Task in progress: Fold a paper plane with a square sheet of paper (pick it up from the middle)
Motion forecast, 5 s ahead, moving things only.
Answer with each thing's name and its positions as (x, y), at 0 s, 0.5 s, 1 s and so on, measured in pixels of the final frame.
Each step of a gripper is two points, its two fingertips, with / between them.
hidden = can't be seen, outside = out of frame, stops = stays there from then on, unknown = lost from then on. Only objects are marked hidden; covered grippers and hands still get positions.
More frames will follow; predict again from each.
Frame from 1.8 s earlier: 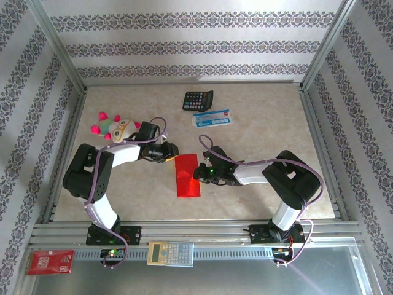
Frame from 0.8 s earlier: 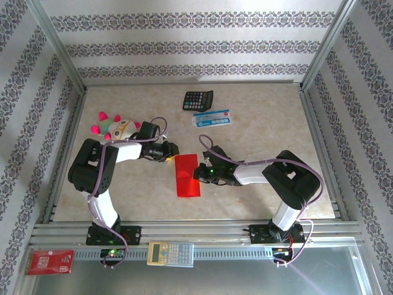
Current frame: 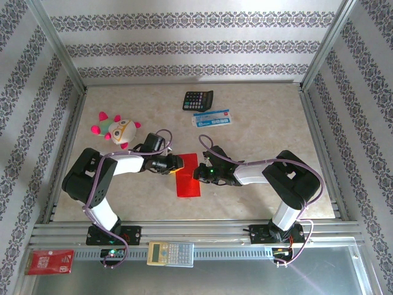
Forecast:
robot's left gripper: (179, 168)/(183, 166) (182, 165)/(186, 163) (178, 164)/(183, 162) (182, 183)/(184, 182) (180, 186)/(183, 185) (179, 186)/(182, 185) (179, 192)/(182, 191) (179, 192)/(182, 191) (177, 190)/(179, 189) (181, 187)/(182, 187) (179, 187)/(180, 187)

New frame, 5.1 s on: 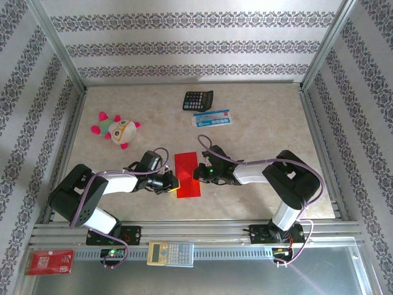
red sheet of paper: (187, 176) (198, 180) stops
robot's left gripper: (179, 187)/(180, 187) (185, 187)/(185, 186) (186, 188)/(187, 188) (187, 189)/(187, 188) (186, 189)/(187, 189) (186, 190)/(186, 190) (186, 190)/(186, 190) (187, 190)/(187, 190) stops
robot's right gripper: (195, 178)/(195, 178) (203, 184)/(205, 185) (201, 178)/(204, 179) (189, 177)/(191, 178) (188, 177)/(189, 177) (190, 171)/(191, 171) (193, 165)/(194, 166) (197, 158)/(197, 158) (210, 145)/(210, 145) (196, 166)/(196, 166) (194, 168)/(194, 168)

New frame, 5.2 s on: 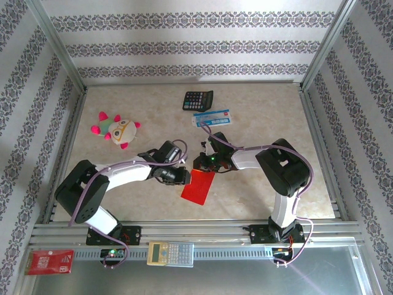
robot's left gripper: (186, 183)/(190, 182) (191, 179)/(192, 179) (190, 183)/(191, 183) (186, 192)/(187, 192) (185, 197)/(185, 197) (177, 194)/(180, 194) (182, 179)/(187, 177) (192, 175)/(194, 174) stops
robot's right gripper: (194, 168)/(194, 168) (194, 168)/(194, 168) (194, 168)/(194, 168) (194, 167)/(195, 168) (194, 168)/(194, 168) (191, 167)/(191, 167) (210, 157)/(214, 158) (213, 185)/(223, 186) (201, 192)/(211, 193) (203, 194)/(213, 195) (201, 192)/(210, 193)

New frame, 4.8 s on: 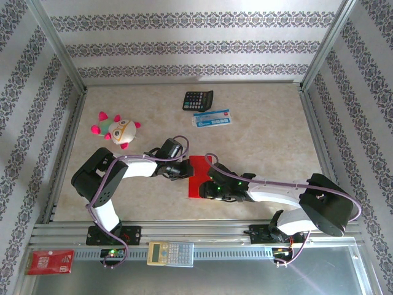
robot's right gripper: (202, 193)/(211, 194) (201, 192)/(210, 193) (199, 191)/(208, 192) (198, 191)/(208, 192) (197, 190)/(208, 191) (195, 188)/(205, 189) (197, 184)/(208, 184) (199, 179)/(209, 180) (204, 174)/(209, 176) (207, 174)/(208, 174) (208, 176)/(208, 176)

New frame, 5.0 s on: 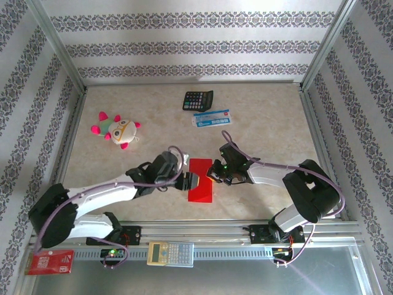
robot's left gripper: (187, 177)/(197, 180) (195, 189)/(207, 200) (201, 191)/(204, 194) (203, 189)/(203, 190) (200, 191)/(200, 191) (199, 189)/(200, 189) (195, 187)/(196, 187) (195, 185)/(196, 186) stops
robot's right gripper: (208, 176)/(208, 176) (207, 176)/(207, 176) (207, 176)/(207, 176) (207, 174)/(210, 176) (208, 163)/(212, 165) (204, 167)/(206, 168) stops

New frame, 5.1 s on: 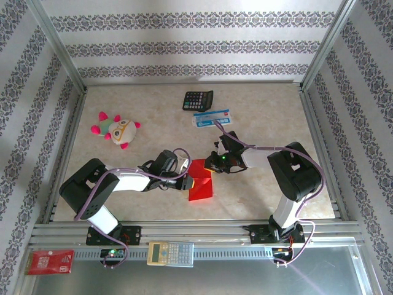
robot's right gripper: (205, 168)/(207, 169) (205, 168)/(207, 169) (205, 168)/(207, 169) (205, 168)/(207, 169) (205, 168)/(207, 169) (205, 168)/(207, 169) (204, 168)/(207, 169) (205, 167)/(208, 169) (209, 165)/(213, 167) (211, 167)/(213, 168) (196, 194)/(196, 194)

